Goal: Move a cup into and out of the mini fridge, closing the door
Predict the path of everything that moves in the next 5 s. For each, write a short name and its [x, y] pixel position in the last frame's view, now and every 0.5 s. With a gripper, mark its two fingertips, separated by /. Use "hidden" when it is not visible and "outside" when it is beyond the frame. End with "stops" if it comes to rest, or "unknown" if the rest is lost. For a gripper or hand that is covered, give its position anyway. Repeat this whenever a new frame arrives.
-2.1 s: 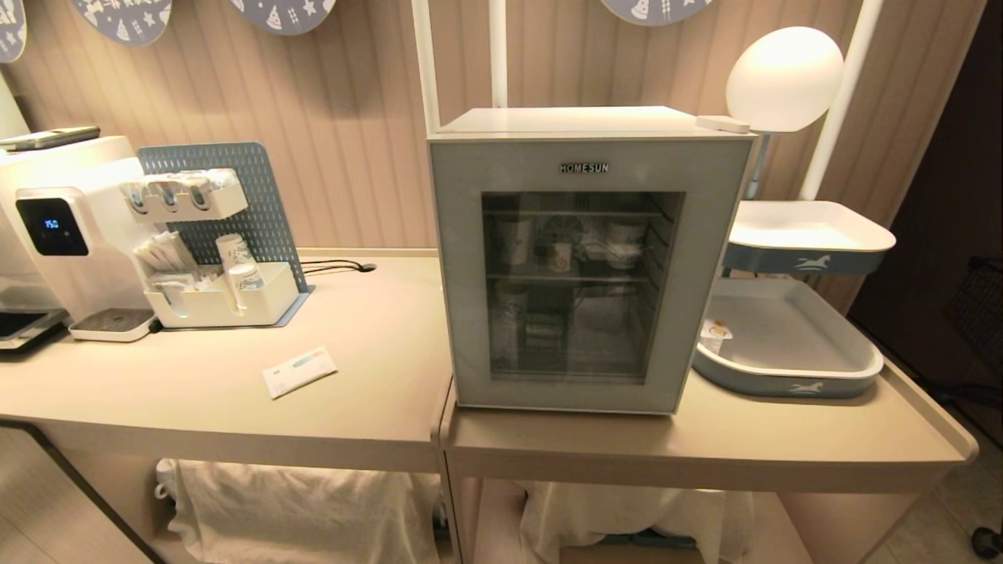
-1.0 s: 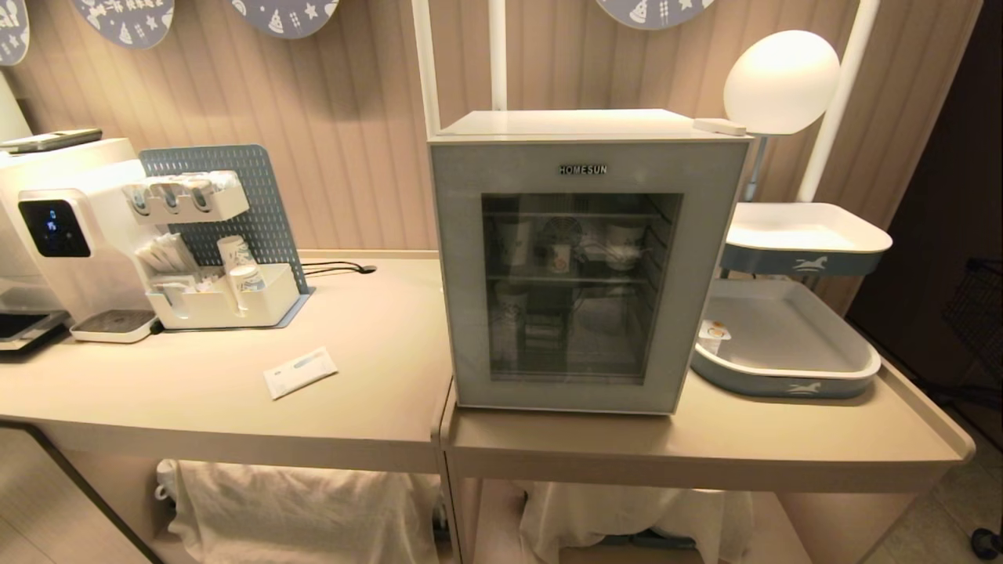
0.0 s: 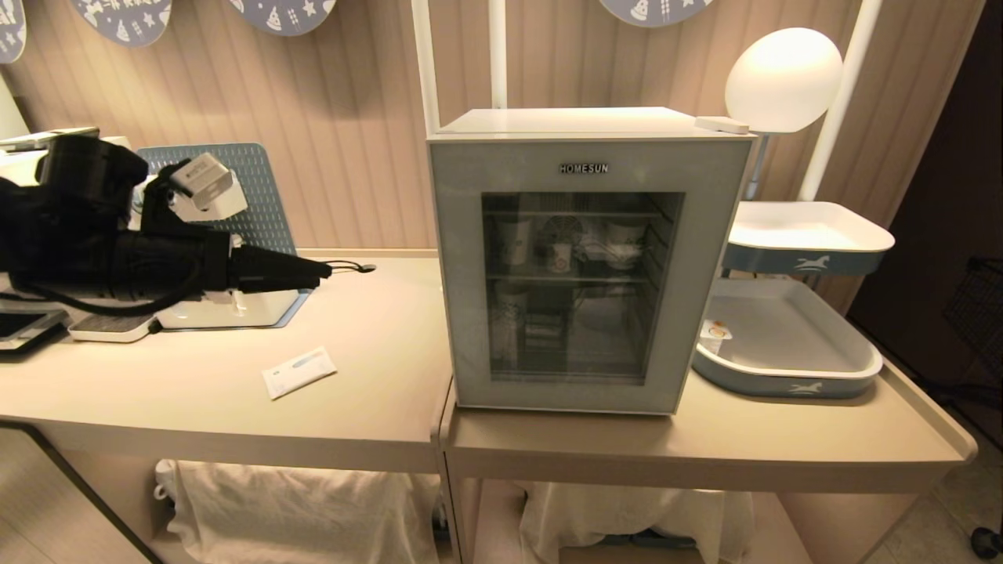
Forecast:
robot's left gripper: [314, 274]/[327, 262] [366, 301]/[362, 334] [405, 309]/[416, 341] [429, 294]/[452, 324] [444, 300]/[471, 332] [435, 300]/[462, 328] [421, 290]/[448, 316] [433, 290]/[464, 315] [440, 293]/[471, 319] [445, 306]/[475, 332] [444, 309]/[471, 339]

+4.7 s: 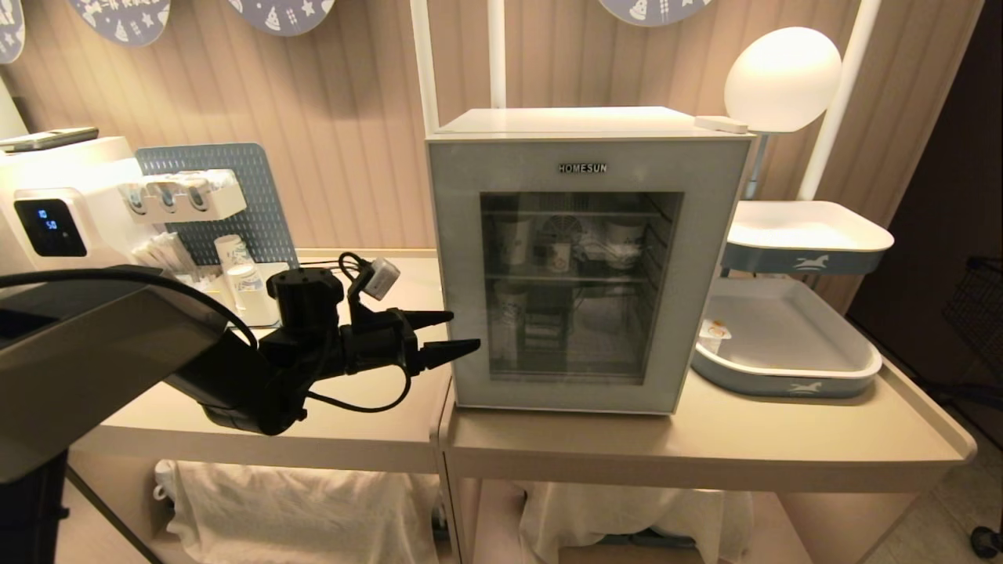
white glass-panel fridge door: [583, 274] [583, 274] [583, 274] [583, 274] [583, 278] [582, 284] [581, 290] [580, 290] [580, 290] [583, 295] [587, 303]
robot's left gripper: [446, 309]/[475, 338] [432, 305]/[461, 333] [434, 299]/[469, 323] [453, 302]/[492, 326] [463, 323]/[493, 351] [461, 331]/[489, 363] [452, 339]/[476, 382] [385, 324]/[403, 343] [409, 327]/[410, 328] [453, 329]/[454, 329] [465, 340]/[466, 341]

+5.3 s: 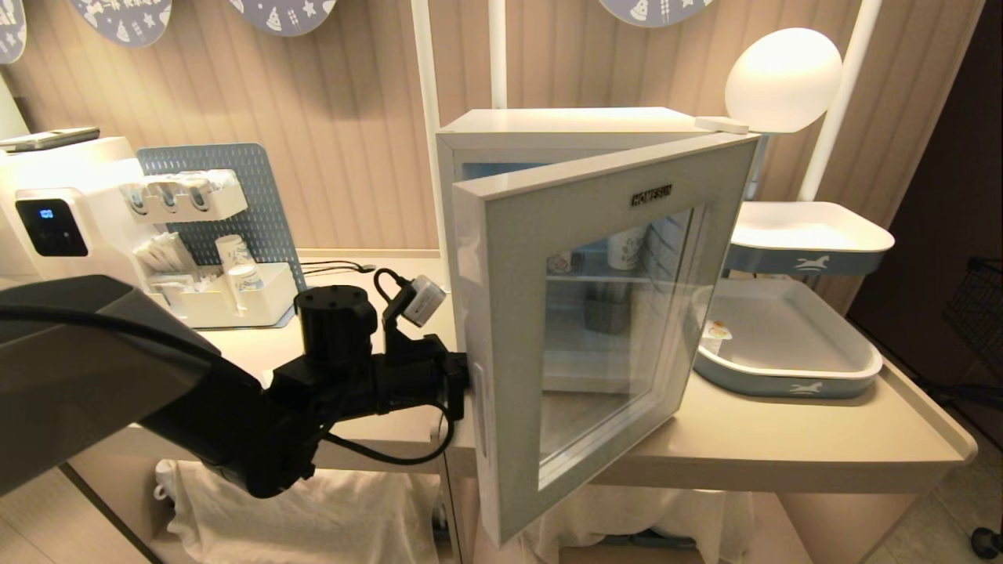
white glass-panel fridge door: [597, 321] [703, 349] [832, 362] [839, 356] [843, 354] [846, 352] [846, 352] [846, 352] [850, 352] [868, 348] [896, 342]
small lidded yogurt cup: [559, 252] hidden [559, 252] [559, 252] [559, 252] [559, 252] [559, 252] [559, 252] [565, 252] [590, 250] [643, 249]
robot's left gripper: [510, 356]/[511, 357] [621, 436]/[623, 438] [692, 516]/[694, 520] [501, 337]/[503, 338] [118, 222]/[121, 221] outside outside outside stops

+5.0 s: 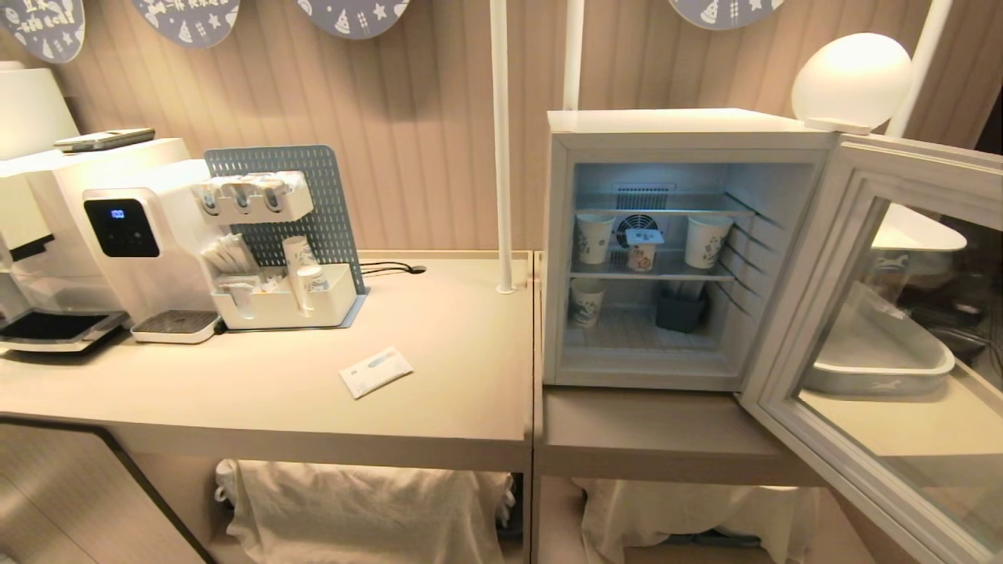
white glass-panel fridge door: [896, 342] [902, 342] [912, 357] [931, 377] stops
small lidded yogurt cup: [643, 249] [651, 249] [665, 262] [685, 284] stops
robot's right gripper: outside outside outside outside outside outside outside [854, 369]/[856, 369] [744, 360]/[745, 359] [716, 334]/[727, 333] [688, 323]/[739, 320]

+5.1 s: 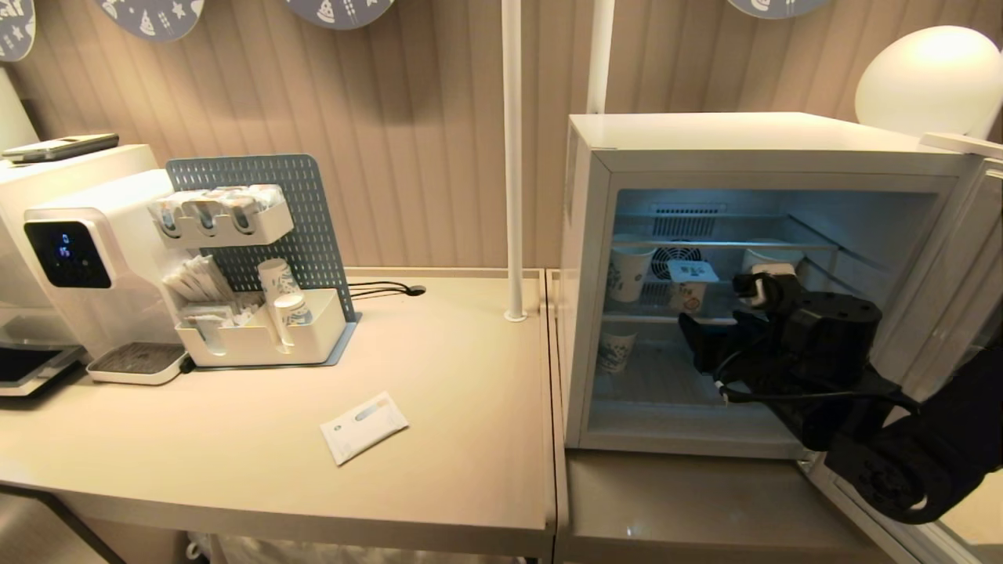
small lidded yogurt cup: [688, 287] [688, 287] [688, 287] [687, 286] [685, 285] [684, 284] [679, 286] [684, 288] [697, 291] [749, 303] [875, 323]
robot's right gripper: [685, 321]/[739, 317] [669, 309]/[732, 306] [664, 301]/[730, 298] [654, 293]/[719, 290] [658, 286]/[723, 285] [661, 286]/[726, 285] [666, 301]/[694, 299] [667, 303]/[692, 301] [681, 298]/[707, 296] [709, 309]/[738, 307] [842, 321]/[885, 324]

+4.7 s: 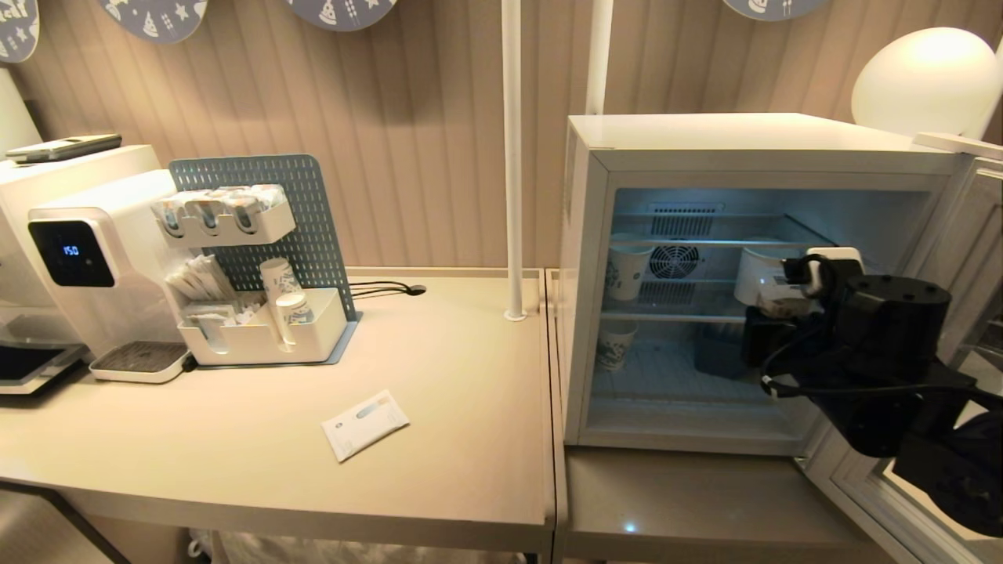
small lidded yogurt cup: [780, 310] [945, 332] hidden hidden hidden hidden hidden hidden hidden hidden hidden
robot's right gripper: [756, 315]/[789, 315] [952, 327]/outside outside outside outside outside outside stops

